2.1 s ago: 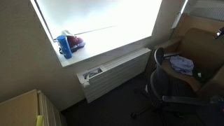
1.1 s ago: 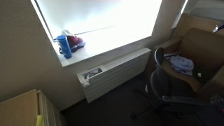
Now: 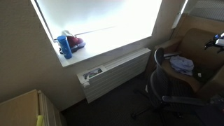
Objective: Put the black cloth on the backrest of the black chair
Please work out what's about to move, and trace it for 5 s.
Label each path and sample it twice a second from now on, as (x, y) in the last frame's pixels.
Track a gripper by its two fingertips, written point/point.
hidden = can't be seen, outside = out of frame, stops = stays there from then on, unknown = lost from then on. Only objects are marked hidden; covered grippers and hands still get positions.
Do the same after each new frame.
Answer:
gripper: (217, 52)/(205, 49) (206, 61)/(198, 56) (205, 62)/(198, 57) (205, 64)/(201, 58) (210, 73)/(207, 68) (209, 72)/(207, 67) (204, 72)/(202, 66) (202, 70)/(200, 65) (199, 70)/(197, 64) (200, 73)/(196, 68) (203, 75)/(199, 70)

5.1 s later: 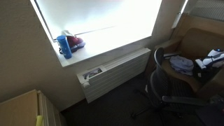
black cloth: (204, 74) (205, 73) (206, 71) (207, 67) (205, 56) (201, 36) (199, 38) (201, 43) (188, 34) (169, 27) (158, 34)
gripper: (203, 75)/(199, 69) (202, 74)/(200, 71) (201, 68)/(201, 68) (211, 49)/(211, 49) (216, 26)/(216, 26) (221, 4)/(221, 4) (218, 3)/(218, 3) (221, 3)/(221, 3) outside outside outside

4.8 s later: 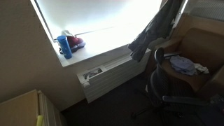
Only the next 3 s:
black cloth: (155, 30) (162, 40) (162, 39) (161, 38) (160, 42) (158, 51) (157, 59)
gripper: outside outside (175, 13)/(175, 13) outside outside (187, 12)/(187, 12) (178, 23)/(177, 22)

